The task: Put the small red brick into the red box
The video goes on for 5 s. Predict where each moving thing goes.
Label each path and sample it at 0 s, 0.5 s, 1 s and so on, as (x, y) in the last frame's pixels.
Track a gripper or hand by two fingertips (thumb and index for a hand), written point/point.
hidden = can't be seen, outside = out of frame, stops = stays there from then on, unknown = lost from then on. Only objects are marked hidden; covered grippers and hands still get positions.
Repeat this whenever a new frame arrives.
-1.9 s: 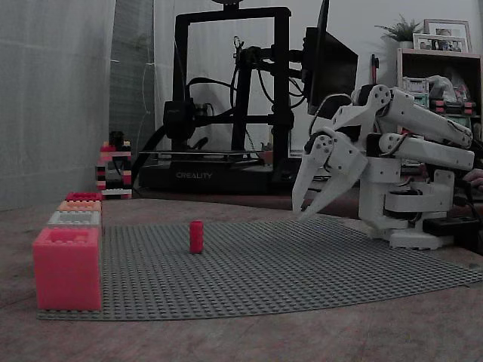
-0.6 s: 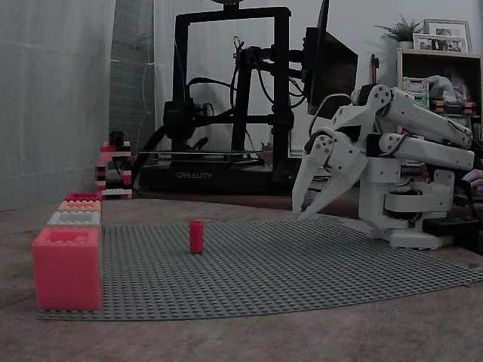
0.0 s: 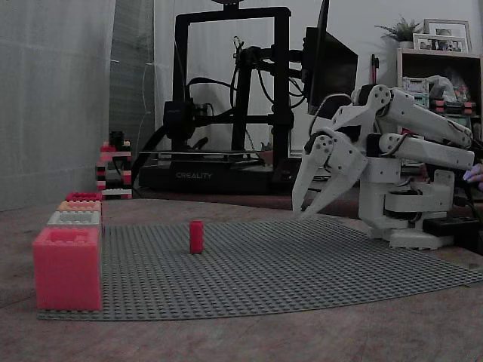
small red brick: (196, 237) (196, 237) (196, 237) (196, 237) (196, 237) (199, 237) (204, 245) (208, 252) stops
human hand on the left: outside outside (408, 139)/(402, 141) (404, 140)/(398, 143) (401, 143)/(394, 146) (400, 148)/(393, 150) (399, 146)/(392, 147) (401, 143)/(394, 145) (404, 144)/(396, 146) outside outside
human hand on the right: (468, 180)/(464, 177) (472, 155)/(470, 145) (463, 135)/(464, 119) (447, 127)/(450, 108) (441, 125)/(442, 106) (439, 124)/(440, 107) stops
gripper: (299, 219)/(299, 219) (298, 219)/(298, 219) (277, 176)/(277, 176) (214, 190)/(211, 189) (209, 217)/(193, 214) (210, 233)/(194, 230) (175, 216)/(175, 216) (195, 212)/(195, 212) (219, 230)/(201, 229) (215, 232)/(199, 233) (201, 245)/(196, 249)

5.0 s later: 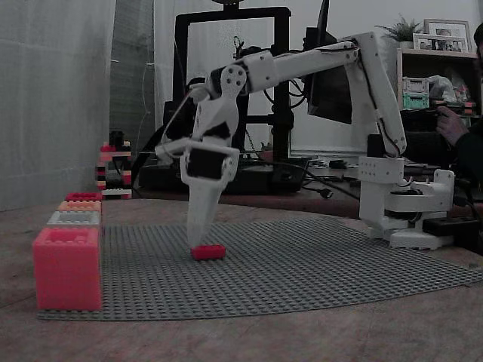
small red brick: (208, 252) (208, 252) (199, 251) (152, 212) (105, 174) (94, 174) (80, 194) hidden hidden hidden hidden
human hand on the left: outside outside outside outside outside (355, 136)/(349, 130) (353, 141)/(347, 137) (387, 123)/(381, 118) (417, 143)/(408, 146) outside outside
human hand on the right: (438, 123)/(438, 108) (438, 123)/(438, 108) (438, 123)/(437, 108) (437, 123)/(435, 109) (433, 124)/(431, 111) (426, 128)/(423, 115) (424, 130)/(421, 117) (439, 126)/(440, 106) (469, 134)/(470, 121) (475, 155)/(475, 143) (477, 166)/(476, 156)
gripper: (200, 246)/(195, 250) (207, 253)/(203, 259) (210, 259)/(209, 261) (160, 241)/(153, 240) (102, 163)/(97, 157) (92, 184)/(87, 177) (85, 196)/(78, 188) (94, 163)/(93, 162) (215, 174)/(215, 174) (291, 221)/(291, 221) (300, 219)/(300, 219)

